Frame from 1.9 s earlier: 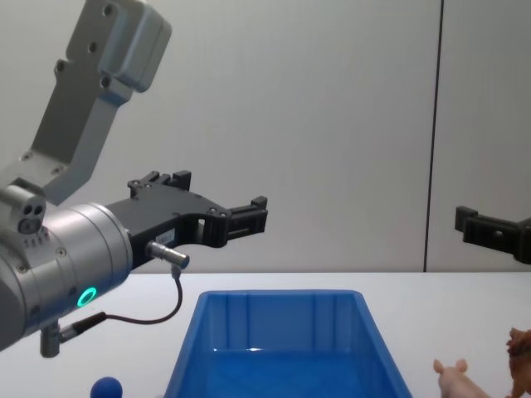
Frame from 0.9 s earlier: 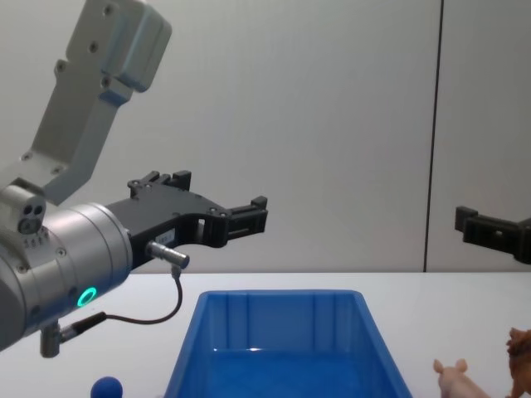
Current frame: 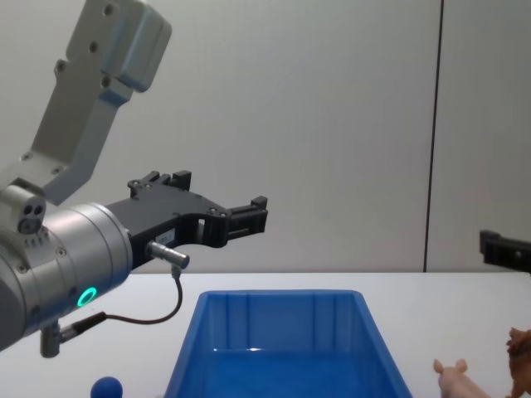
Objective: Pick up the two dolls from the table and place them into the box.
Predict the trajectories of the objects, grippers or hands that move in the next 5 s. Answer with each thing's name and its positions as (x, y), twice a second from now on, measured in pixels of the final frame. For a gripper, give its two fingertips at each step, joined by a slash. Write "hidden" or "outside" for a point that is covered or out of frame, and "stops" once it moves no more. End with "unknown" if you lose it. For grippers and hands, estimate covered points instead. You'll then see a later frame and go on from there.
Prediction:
brown toy lion: (524, 371) (524, 371) (524, 371) (524, 371) (523, 368) (511, 351) (465, 307) (420, 262) (354, 277) (259, 380) (258, 380)
right gripper: (485, 243)/(529, 226) (510, 294)/(529, 275) (520, 346)/(529, 325) (529, 381)/(529, 358) outside outside outside outside (383, 261)/(420, 250) (338, 280)/(394, 265) (373, 286)/(450, 267)

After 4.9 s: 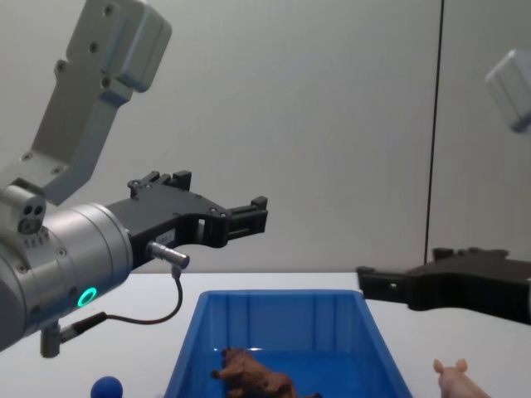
pink toy pig: (463, 390) (463, 390) (463, 390) (463, 390) (464, 376) (459, 330) (388, 345) (323, 381) (321, 385) stops
right gripper: (363, 279)/(439, 260) (412, 318)/(493, 297) (441, 362)/(522, 340) (442, 394)/(506, 380) (446, 385)/(489, 381) (440, 337)/(480, 330) (364, 276)/(412, 269) (299, 239)/(356, 231) (317, 255)/(388, 244) (370, 251)/(451, 237) (421, 237)/(506, 224)

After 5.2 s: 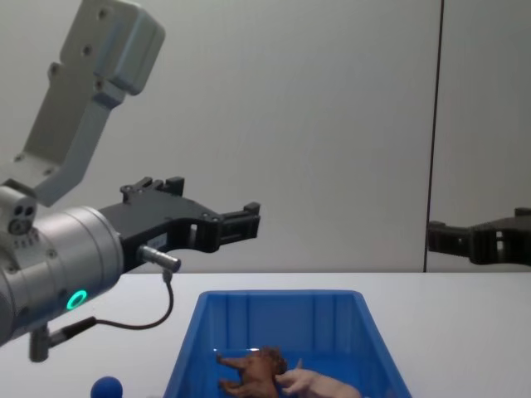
blue rounded toy: (106, 392) (106, 392) (106, 392) hidden hidden hidden hidden hidden (142, 344) (207, 344) (272, 343)
left gripper: (253, 216)/(177, 187) (215, 247)/(140, 223) (183, 283)/(109, 262) (164, 315)/(96, 297) (152, 342)/(93, 328) (140, 370)/(91, 360) (135, 364)/(97, 358) (133, 337)/(108, 333) (156, 300)/(136, 297) (215, 249)/(186, 245) (274, 198)/(236, 193)
right gripper: (434, 234)/(520, 220) (441, 231)/(528, 217) (445, 230)/(529, 216) stops

